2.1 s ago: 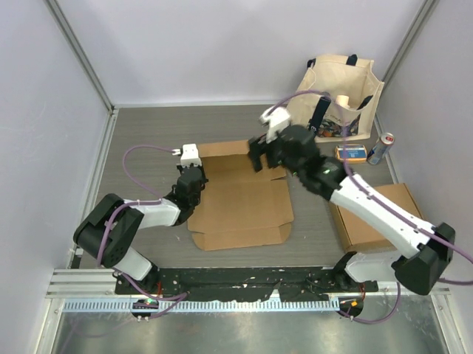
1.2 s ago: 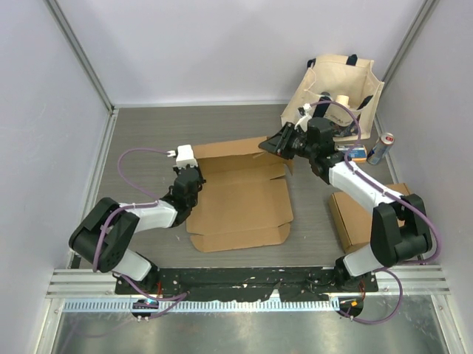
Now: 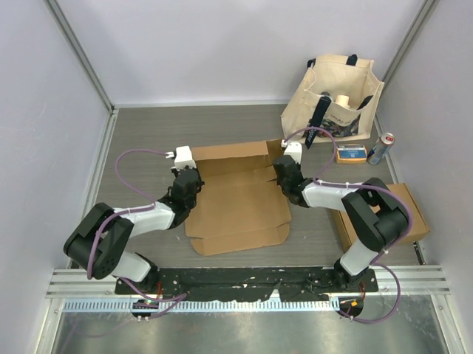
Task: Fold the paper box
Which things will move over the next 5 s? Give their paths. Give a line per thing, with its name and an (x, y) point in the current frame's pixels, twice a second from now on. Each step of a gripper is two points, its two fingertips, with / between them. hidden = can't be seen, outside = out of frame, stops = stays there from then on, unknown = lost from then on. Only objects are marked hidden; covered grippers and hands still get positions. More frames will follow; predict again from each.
robot's right gripper: (286, 172)/(287, 172) (279, 166)/(279, 166) (280, 168)/(281, 168) (278, 169)/(279, 169) (255, 170)/(255, 170) (274, 169)/(280, 169) (279, 149)/(298, 148) (279, 155)/(279, 155) (265, 172)/(268, 172) (279, 157)/(299, 153) (287, 171)/(302, 165)

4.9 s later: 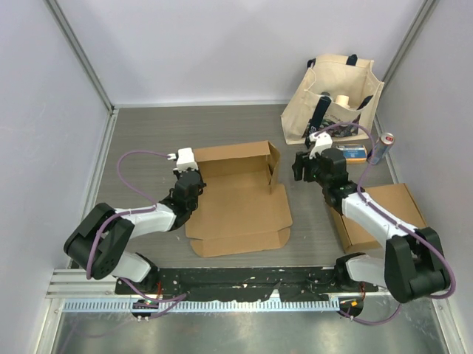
brown cardboard box: (237, 198) (237, 199) (239, 197) (239, 197) (239, 196) (240, 196) (238, 196) (234, 195) (234, 193) (234, 191) (233, 186)
robot's left gripper: (194, 168)/(196, 168) (195, 168)/(196, 168) (194, 168)/(196, 168) (193, 168)/(195, 168) (194, 169)/(196, 168) (194, 170)/(195, 170) (184, 181)/(199, 176) (180, 183)/(194, 179) (182, 189)/(194, 187) (190, 173)/(199, 172) (195, 159)/(195, 159)
robot's right gripper: (293, 166)/(309, 163) (272, 175)/(284, 166) (261, 163)/(268, 158) (262, 149)/(263, 149) (261, 169)/(283, 165) (272, 193)/(295, 193) (285, 225)/(295, 227) (282, 224)/(282, 224) (269, 188)/(287, 187) (262, 156)/(275, 155) (267, 150)/(268, 149)

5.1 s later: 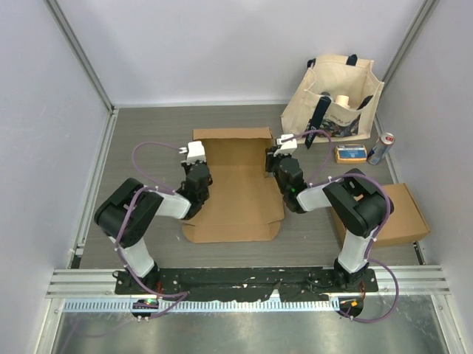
brown cardboard box: (233, 185) (235, 187) (240, 193) (238, 192) (236, 189) (230, 179) (222, 178) (204, 190) (198, 197) (203, 198) (208, 196)
robot's left gripper: (195, 158)/(195, 158) (189, 161)/(199, 158) (177, 173)/(200, 166) (198, 176)/(216, 178) (260, 221)/(272, 246) (261, 210)/(265, 229) (254, 193)/(254, 193) (193, 123)/(193, 123) (181, 140)/(181, 140) stops
robot's right gripper: (267, 150)/(268, 149) (265, 150)/(268, 150) (259, 155)/(278, 154) (284, 201)/(302, 204) (286, 231)/(288, 232) (280, 217)/(280, 217) (295, 169)/(310, 180) (251, 176)/(270, 170) (242, 190)/(257, 174) (246, 192)/(261, 176) (239, 198)/(253, 183)

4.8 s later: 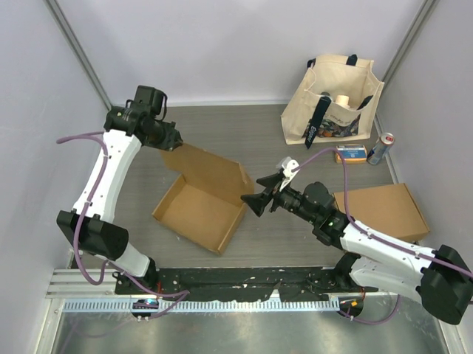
brown cardboard box: (204, 198) (215, 194) (227, 190) (229, 170) (230, 159) (228, 156) (225, 152) (222, 150) (221, 154) (221, 158) (221, 163)
robot's left gripper: (180, 143)/(181, 143) (180, 147)/(181, 142) (154, 163)/(172, 148) (169, 155)/(190, 154) (170, 131)/(183, 133) (179, 127)/(185, 128) (188, 122)/(188, 122) (186, 113)/(187, 113) (189, 127)/(189, 127) (188, 141)/(188, 141) (185, 141)/(185, 141)
robot's right gripper: (242, 196)/(256, 180) (249, 175)/(251, 174) (267, 158)/(267, 157) (272, 141)/(272, 141) (272, 138)/(272, 138) (272, 137)/(272, 137) (268, 135)/(268, 135) (263, 124)/(263, 124) (263, 133)/(263, 133) (261, 142)/(261, 142) (258, 134)/(259, 134)

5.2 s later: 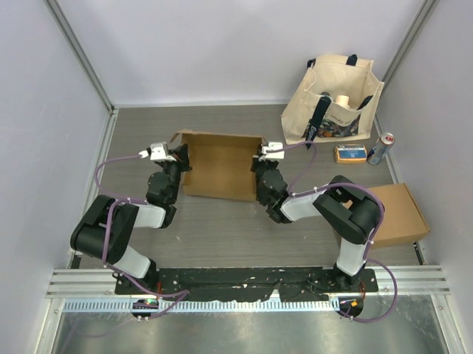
brown cardboard box: (221, 164) (220, 168) (220, 170) (221, 170) (222, 170) (227, 177) (230, 186) (231, 189) (232, 191) (234, 193) (237, 194)
robot's left gripper: (185, 144)/(185, 144) (186, 154)/(186, 154) (185, 157)/(185, 157) (176, 163)/(186, 160) (153, 185)/(162, 178) (193, 168)/(198, 166) (203, 173)/(208, 171) (198, 174)/(204, 172) (191, 184)/(203, 180) (195, 191)/(203, 189) (182, 187)/(194, 180)
robot's right gripper: (259, 145)/(260, 145) (253, 175)/(274, 173) (251, 159)/(274, 156) (207, 146)/(223, 149) (203, 149)/(216, 152) (210, 165)/(222, 166) (244, 180)/(257, 181) (247, 186)/(260, 187) (253, 190)/(267, 191) (264, 206)/(277, 206) (268, 194)/(273, 195)

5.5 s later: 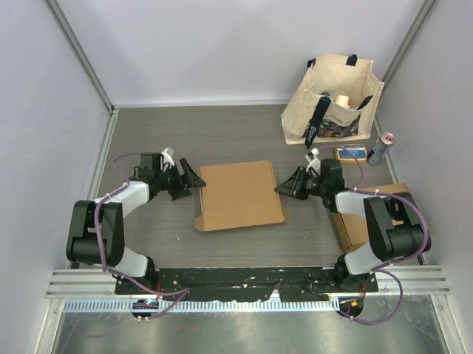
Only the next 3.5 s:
brown cardboard box: (239, 195) (240, 194) (238, 191) (230, 184) (228, 181) (236, 185) (236, 182) (236, 180)
robot's left gripper: (191, 192)/(205, 183) (198, 198)/(209, 188) (212, 201)/(221, 191) (211, 193)/(215, 182) (209, 203)/(208, 185) (211, 203)/(208, 185) (213, 196)/(209, 180) (212, 194)/(208, 178)
robot's right gripper: (277, 190)/(279, 191) (279, 189)/(280, 190) (279, 188)/(281, 189) (273, 171)/(290, 171) (235, 198)/(247, 173) (240, 162)/(259, 142) (261, 187)/(277, 163) (229, 201)/(230, 171)

